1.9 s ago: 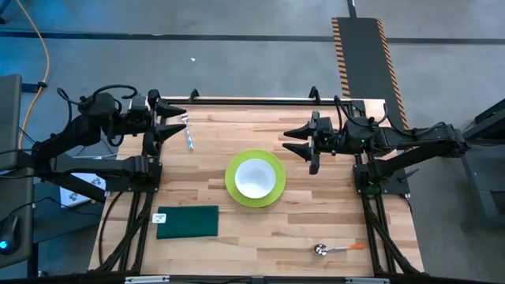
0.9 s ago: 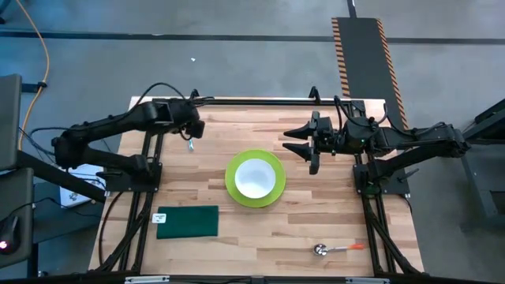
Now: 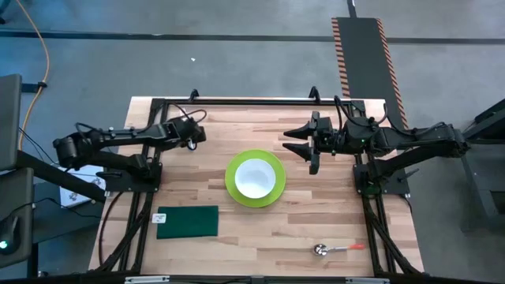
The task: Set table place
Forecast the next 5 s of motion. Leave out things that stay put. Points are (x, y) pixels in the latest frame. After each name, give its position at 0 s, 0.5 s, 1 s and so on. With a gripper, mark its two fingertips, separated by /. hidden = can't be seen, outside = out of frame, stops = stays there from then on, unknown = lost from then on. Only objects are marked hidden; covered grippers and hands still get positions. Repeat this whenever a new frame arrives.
fork with light blue handle: (188, 132) (187, 129) (188, 130) (196, 119) (202, 104) (205, 98) (207, 111) (209, 121) (224, 129) (238, 136) (240, 136)
robot's left gripper: (184, 138)/(194, 136) (186, 142)/(195, 139) (190, 143)/(191, 143) (193, 138)/(194, 138) (199, 120)/(200, 120) (202, 115)/(202, 116) (215, 136)/(216, 137) (210, 143)/(210, 144) (221, 148)/(221, 150) (233, 154)/(233, 155) (235, 155)/(235, 157)
robot's right gripper: (283, 144)/(283, 134) (283, 144)/(283, 134) (283, 143)/(283, 134) (283, 143)/(283, 133) (283, 143)/(283, 133) (283, 142)/(283, 133) (281, 142)/(282, 133) (274, 142)/(274, 133) (264, 141)/(263, 131) (242, 146)/(241, 132) (237, 147)/(236, 134)

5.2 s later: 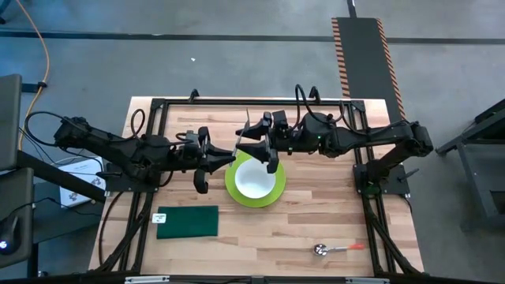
fork with light blue handle: (241, 136) (242, 137) (243, 137) (263, 143) (288, 146) (301, 146) (304, 146) (297, 148) (276, 155) (251, 163) (242, 164)
robot's left gripper: (235, 155)/(235, 157) (235, 154)/(235, 155) (235, 152)/(235, 158) (217, 136)/(215, 153) (214, 137)/(216, 153) (212, 130)/(212, 145) (217, 133)/(218, 147) (217, 135)/(216, 150) (223, 141)/(220, 157) (239, 148)/(236, 164) (243, 153)/(240, 169)
robot's right gripper: (237, 146)/(236, 134) (237, 140)/(237, 140) (237, 140)/(237, 140) (262, 152)/(262, 151) (288, 149)/(288, 148) (301, 146)/(301, 146) (302, 148)/(302, 148) (299, 147)/(299, 147) (274, 157)/(274, 157) (248, 168)/(248, 168) (242, 168)/(242, 168)

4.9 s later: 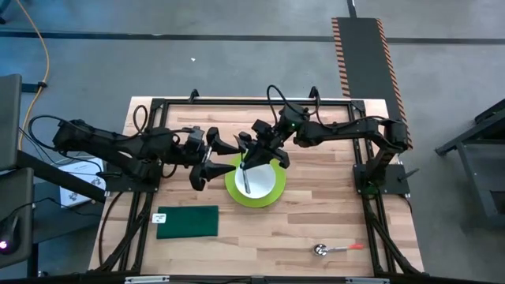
fork with light blue handle: (242, 164) (242, 164) (243, 165) (243, 167) (244, 165) (240, 163) (232, 158) (229, 151) (230, 146) (230, 146) (234, 146)
robot's left gripper: (240, 152)/(236, 167) (250, 154)/(246, 169) (248, 159)/(247, 162) (247, 162)/(247, 162) (248, 162)/(248, 162) (247, 161)/(247, 161) (233, 150)/(233, 150) (234, 142)/(234, 142) (234, 140)/(234, 140) stops
robot's right gripper: (243, 168)/(243, 168) (242, 168)/(242, 168) (243, 169)/(243, 169) (243, 169)/(243, 169) (243, 164)/(238, 162) (245, 163)/(238, 159) (261, 160)/(255, 158) (298, 143)/(297, 134) (298, 129)/(299, 120) (294, 136)/(293, 125) (287, 142)/(286, 133)

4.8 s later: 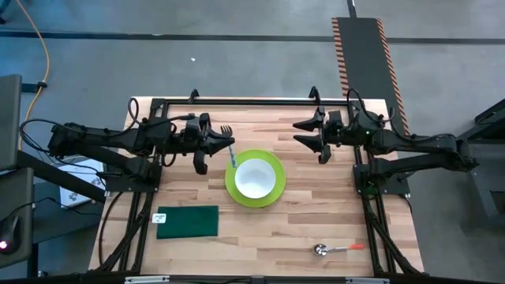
fork with light blue handle: (230, 146) (242, 145) (244, 146) (245, 146) (245, 147) (245, 148) (245, 148) (267, 143) (289, 139) (307, 135) (310, 134)
robot's left gripper: (234, 140)/(234, 140) (247, 139)/(247, 139) (250, 140)/(250, 140) (250, 140)/(250, 140) (250, 141)/(250, 141) (250, 139)/(250, 143) (245, 130)/(246, 145) (241, 131)/(241, 145) (213, 121)/(214, 135) (199, 120)/(201, 135) (199, 129)/(199, 137)
robot's right gripper: (293, 136)/(292, 126) (269, 158)/(268, 149) (245, 164)/(245, 156) (242, 167)/(241, 160) (242, 165)/(242, 164) (243, 165)/(243, 165) (242, 165)/(242, 165) (247, 163)/(247, 163) (278, 158)/(278, 158) (302, 151)/(302, 151) (302, 149)/(302, 149)

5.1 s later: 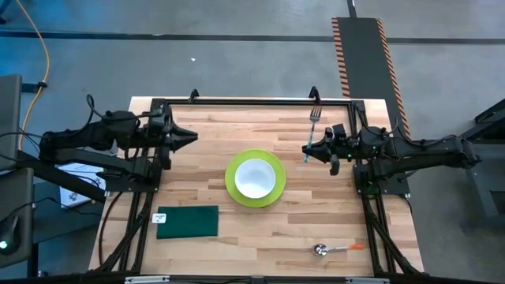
fork with light blue handle: (311, 133) (310, 146) (309, 159) (305, 171) (297, 181) stops
robot's left gripper: (198, 134)/(198, 137) (190, 129)/(190, 129) stops
robot's right gripper: (302, 149)/(302, 149) (302, 149)/(302, 149) (302, 175)/(302, 175) (303, 186)/(303, 186) (294, 197)/(294, 197) (292, 197)/(292, 197) (292, 194)/(293, 194) stops

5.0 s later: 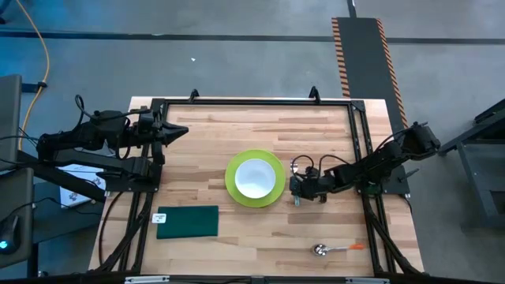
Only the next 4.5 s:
robot's right gripper: (293, 193)/(296, 194) (293, 193)/(297, 194) (294, 194)/(297, 195) (295, 195)/(298, 196) (307, 190)/(310, 190) (321, 185)/(324, 184) (303, 159)/(304, 158) (302, 141)/(301, 138) stops

